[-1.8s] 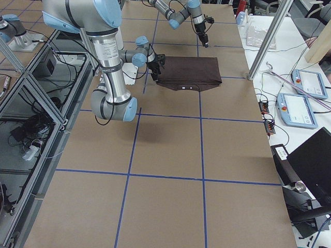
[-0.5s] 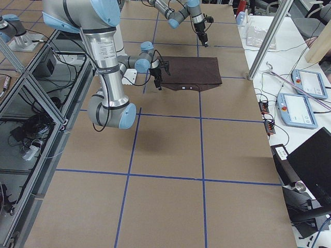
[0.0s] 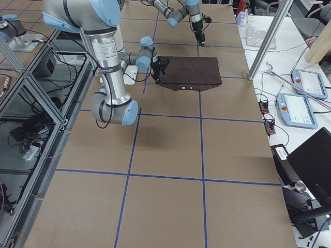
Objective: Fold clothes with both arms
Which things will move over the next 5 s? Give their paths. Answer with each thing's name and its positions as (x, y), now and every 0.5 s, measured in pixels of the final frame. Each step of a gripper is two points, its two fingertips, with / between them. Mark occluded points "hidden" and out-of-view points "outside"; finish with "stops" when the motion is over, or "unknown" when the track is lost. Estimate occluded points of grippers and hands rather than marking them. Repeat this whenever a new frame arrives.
robot's left gripper: (201, 46)/(203, 47) (198, 48)/(201, 49) (198, 47)/(201, 49) (198, 47)/(202, 49) (198, 47)/(201, 49) (197, 46)/(201, 48) (195, 47)/(200, 49) (178, 53)/(183, 54) (166, 53)/(168, 54) (157, 55)/(160, 59) (153, 57)/(156, 61)
robot's right gripper: (164, 75)/(160, 82) (161, 76)/(157, 82) (160, 78)/(155, 84) (159, 79)/(155, 85) (159, 81)/(155, 85) (158, 82)/(157, 84) (158, 79)/(158, 80) (157, 79)/(157, 79) stops

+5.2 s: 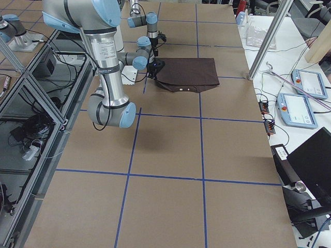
dark brown shirt: (186, 74) (186, 74) (185, 73) (178, 75) (177, 75) (181, 75) (186, 75) (188, 74) (190, 74) stops
robot's left gripper: (153, 57)/(155, 61) (153, 59)/(153, 60) (152, 55)/(152, 55) (147, 51)/(147, 51) (162, 50)/(162, 50) (180, 49)/(181, 49) (189, 53)/(189, 53) (208, 52)/(209, 53) (204, 43)/(206, 46) (204, 23)/(202, 27) (203, 7)/(201, 11)
robot's right gripper: (155, 80)/(155, 80) (155, 80)/(155, 80) (154, 79)/(153, 80) (143, 77)/(143, 77) (162, 72)/(161, 72) (181, 72)/(180, 72) (190, 74)/(190, 75) (209, 77)/(206, 81) (213, 80)/(207, 90) (216, 106)/(214, 118) (214, 126)/(216, 140)

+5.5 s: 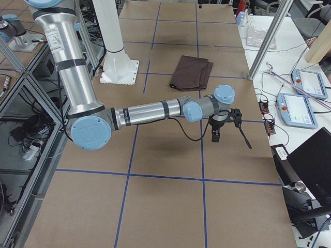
robot's left gripper: (201, 5)/(200, 9) (201, 3)/(200, 7) outside outside outside outside outside outside outside outside/(186, 0) outside
robot's right gripper: (212, 126)/(213, 141) (210, 126)/(211, 141) (205, 133)/(205, 148) (195, 140)/(196, 156) (193, 142)/(194, 158) (193, 142)/(193, 158) (192, 143)/(192, 159) (192, 143)/(192, 159) (192, 143)/(192, 159) (191, 145)/(191, 161) (193, 148)/(192, 165)

